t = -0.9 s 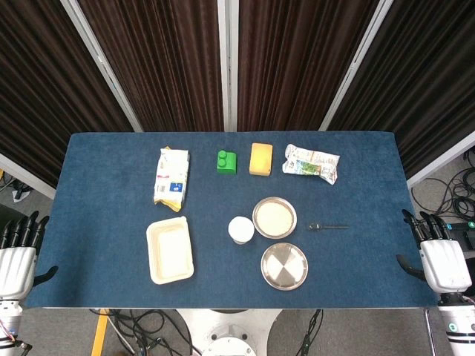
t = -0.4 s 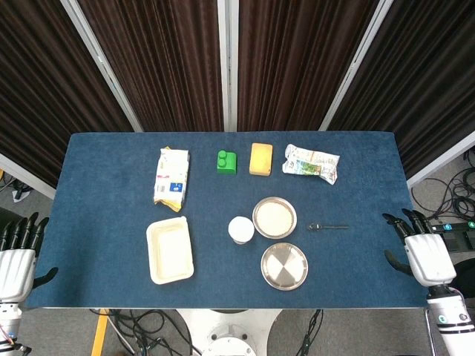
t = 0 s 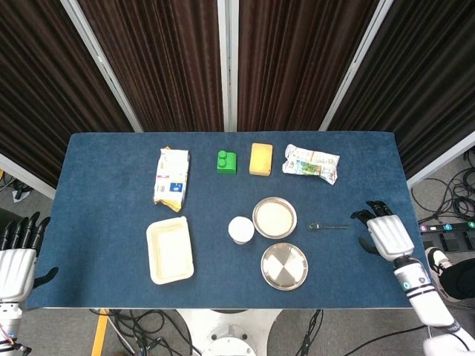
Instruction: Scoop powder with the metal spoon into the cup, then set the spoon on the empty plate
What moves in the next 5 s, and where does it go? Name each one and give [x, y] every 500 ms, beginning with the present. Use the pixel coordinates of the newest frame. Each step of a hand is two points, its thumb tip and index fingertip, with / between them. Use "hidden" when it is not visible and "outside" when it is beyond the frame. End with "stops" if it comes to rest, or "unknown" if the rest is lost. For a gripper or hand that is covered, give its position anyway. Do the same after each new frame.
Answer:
metal spoon: [328, 227] [328, 227] [328, 227] [328, 227] [328, 227] [330, 228] [332, 224] [311, 218] [292, 214] [284, 213] [292, 209]
right robot hand: [360, 239]/[351, 217] [343, 234]/[335, 218] [335, 233]/[331, 222] [334, 232]/[331, 223] [333, 231]/[330, 225] [332, 231]/[330, 225] [337, 226]/[332, 220] [318, 217]/[312, 212] [297, 213]/[291, 207] [288, 214]/[281, 206] [297, 210]/[289, 204]

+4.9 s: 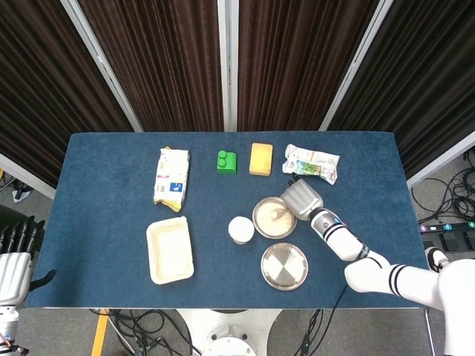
metal spoon: [291, 209] [294, 208] [274, 215] [258, 219] [251, 217] [249, 214] [254, 215] [253, 217] [251, 217] [270, 223] [287, 246]
right robot hand: [295, 211]/[289, 204] [301, 209]/[292, 202] [280, 215]/[271, 207] [262, 219]/[252, 210] [255, 217]/[246, 209] [255, 212]/[247, 205] [255, 215]/[246, 209] [254, 216]/[244, 212] [255, 215]/[244, 211] [276, 222]/[267, 213] [295, 247]/[287, 235]

